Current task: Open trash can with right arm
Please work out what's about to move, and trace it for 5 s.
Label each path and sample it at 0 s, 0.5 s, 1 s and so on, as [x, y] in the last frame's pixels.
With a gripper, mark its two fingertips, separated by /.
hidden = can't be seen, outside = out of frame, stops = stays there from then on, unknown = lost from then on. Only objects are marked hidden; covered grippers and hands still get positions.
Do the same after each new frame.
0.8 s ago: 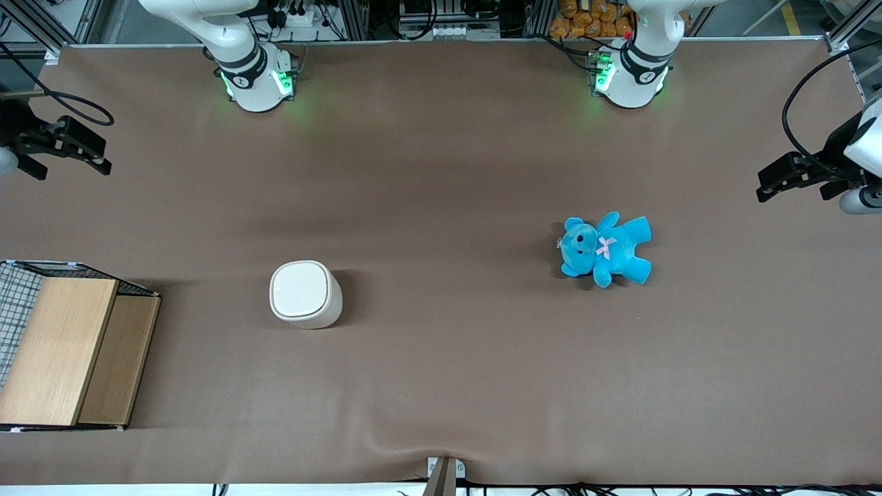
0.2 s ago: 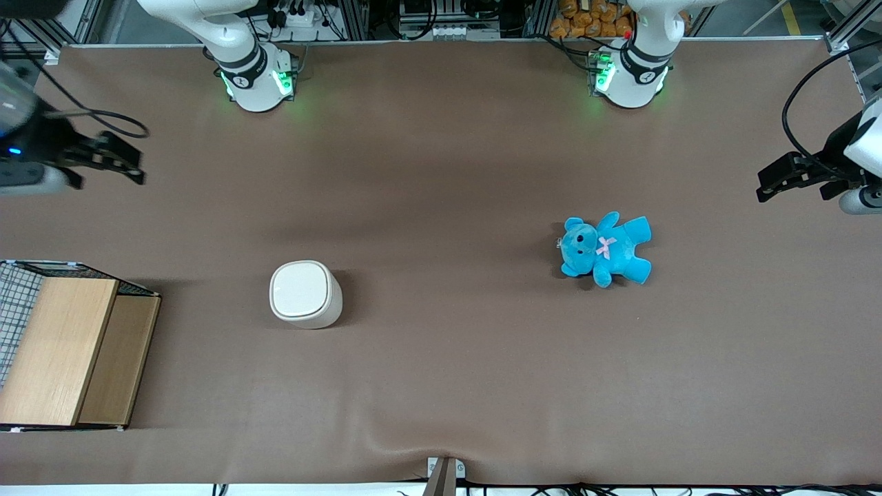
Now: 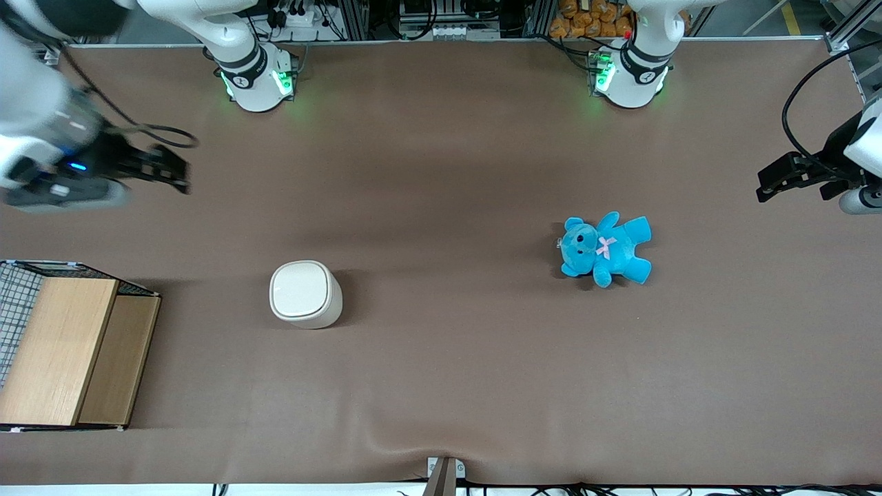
gripper: [130, 195]/[185, 189] [238, 251]/[271, 244] [287, 265]/[288, 265] [284, 277]/[285, 277] [276, 290]/[276, 290] [272, 298]/[272, 298] [272, 299]/[273, 299] [275, 299]/[275, 299] [276, 299]/[277, 299] [269, 286]/[287, 285] [225, 272]/[262, 271]

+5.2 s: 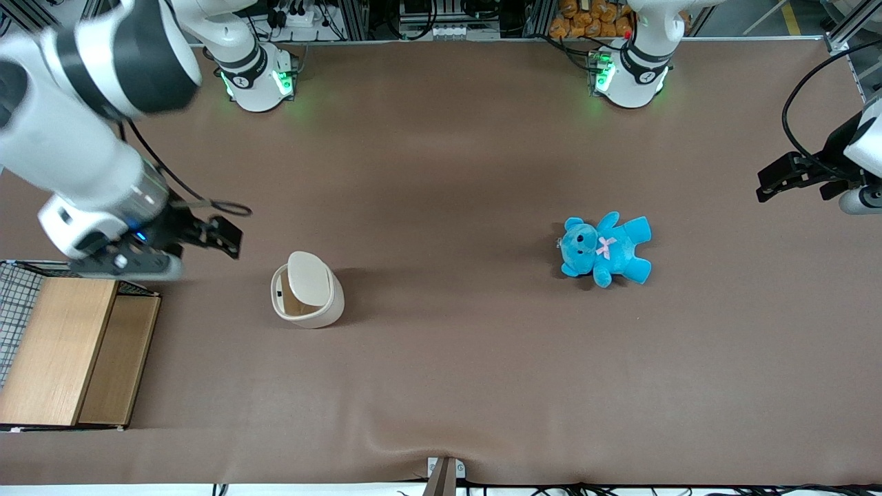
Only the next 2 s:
gripper: [185, 254]/[237, 254] [96, 196]/[152, 201] [69, 184]/[127, 182] [61, 173]/[120, 170] [69, 175]/[127, 171]

